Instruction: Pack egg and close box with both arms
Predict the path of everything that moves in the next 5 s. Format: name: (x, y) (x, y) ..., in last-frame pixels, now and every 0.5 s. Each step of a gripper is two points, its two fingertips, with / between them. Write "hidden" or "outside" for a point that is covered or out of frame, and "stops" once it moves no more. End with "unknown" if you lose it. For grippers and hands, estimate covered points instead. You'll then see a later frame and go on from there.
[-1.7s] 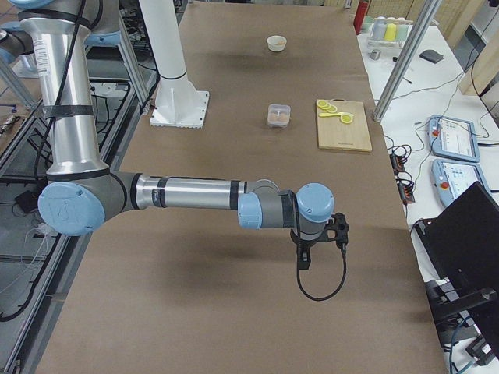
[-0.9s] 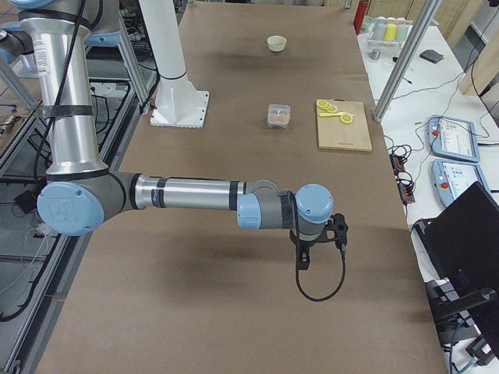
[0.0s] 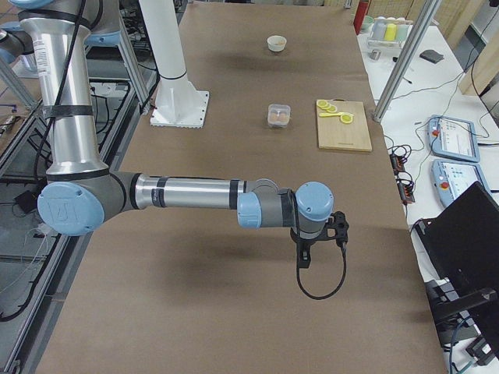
robot's left gripper: outside outside/(287, 2) outside/(290, 4) (288, 11)/(289, 16) (283, 26)/(285, 31) (281, 32)/(282, 37) (280, 36)/(280, 42) (280, 38)/(279, 44) (281, 41)/(280, 48) (283, 44)/(281, 50) (283, 46)/(281, 52)

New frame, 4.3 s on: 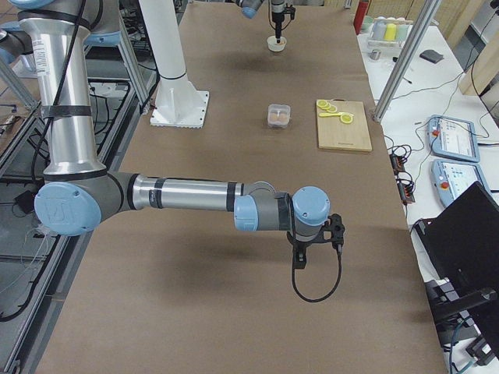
robot's left gripper: (282, 43)/(281, 49) (283, 45)/(282, 51) (282, 47)/(281, 53) (282, 48)/(281, 54) (282, 49)/(281, 54) (283, 49)/(281, 54) (283, 49)/(282, 55) (283, 50)/(282, 55) (281, 47)/(280, 52) (278, 42)/(276, 46) (285, 36)/(285, 39)

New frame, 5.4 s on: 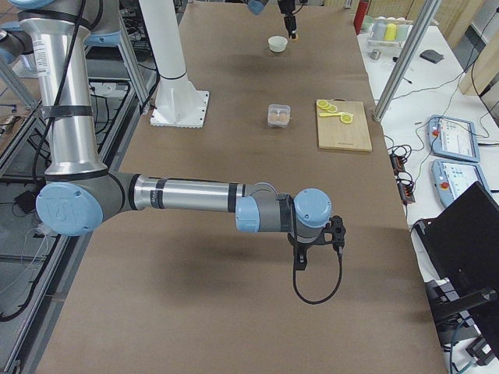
brown egg: (294, 38) (285, 78) (280, 97) (278, 101) (277, 105) (275, 113) (275, 114) (275, 114) (275, 114) (275, 114) hidden
robot's left gripper: (293, 46)/(296, 47) (284, 88)/(288, 88) (277, 107)/(281, 107) (276, 109)/(279, 110) (275, 110)/(279, 110) (274, 108)/(279, 108) (283, 97)/(288, 98) (291, 74)/(298, 74) (292, 65)/(299, 66) stops
robot's right gripper: (297, 235)/(298, 263) (297, 235)/(297, 263) (296, 235)/(297, 264) (296, 235)/(297, 263) (297, 235)/(298, 263) (297, 235)/(298, 263) (299, 226)/(299, 254) (306, 196)/(306, 220) (300, 167)/(299, 181) (289, 149)/(289, 150) (281, 132)/(281, 132)

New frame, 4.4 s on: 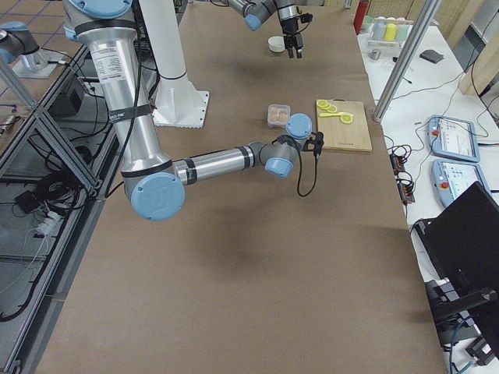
robot's left gripper: (293, 64)/(300, 64) (294, 63)/(301, 64) (294, 64)/(301, 64) (294, 64)/(302, 64) (295, 64)/(302, 64) (298, 60)/(303, 62) (309, 30)/(308, 38) outside/(307, 4) outside/(295, 4) outside/(290, 6) outside/(290, 5)
robot's right gripper: (291, 153)/(291, 156) (282, 134)/(282, 134) (276, 124)/(276, 124) (275, 109)/(275, 109) (283, 101)/(283, 102) (311, 116)/(308, 130) (324, 163)/(325, 184) (313, 212)/(319, 236) (295, 235)/(297, 263) (290, 236)/(292, 264) (289, 237)/(290, 265)

